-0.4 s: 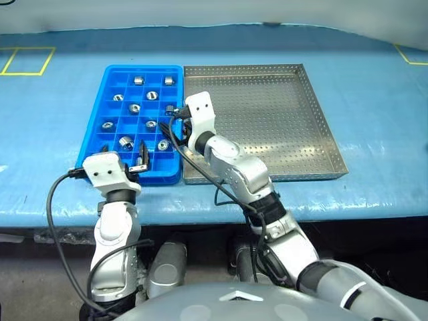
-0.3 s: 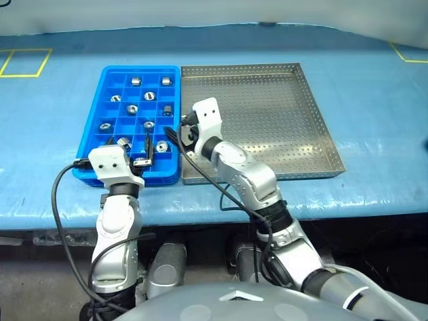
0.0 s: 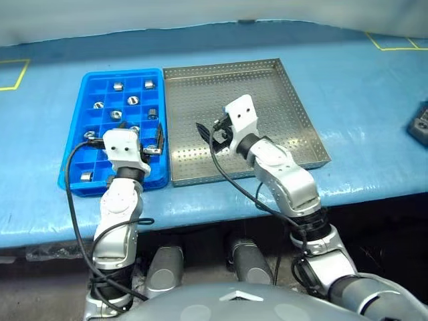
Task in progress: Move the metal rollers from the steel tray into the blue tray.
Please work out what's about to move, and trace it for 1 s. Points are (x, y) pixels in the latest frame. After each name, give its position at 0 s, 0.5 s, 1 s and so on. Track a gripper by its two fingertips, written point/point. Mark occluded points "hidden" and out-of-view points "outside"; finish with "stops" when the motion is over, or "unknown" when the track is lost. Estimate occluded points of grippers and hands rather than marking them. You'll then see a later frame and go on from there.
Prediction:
left gripper: (124, 121)/(160, 122) (135, 120)/(169, 130) (137, 132)/(168, 144)
right gripper: (196, 122)/(225, 107) (210, 142)/(234, 123) (211, 152)/(234, 134)

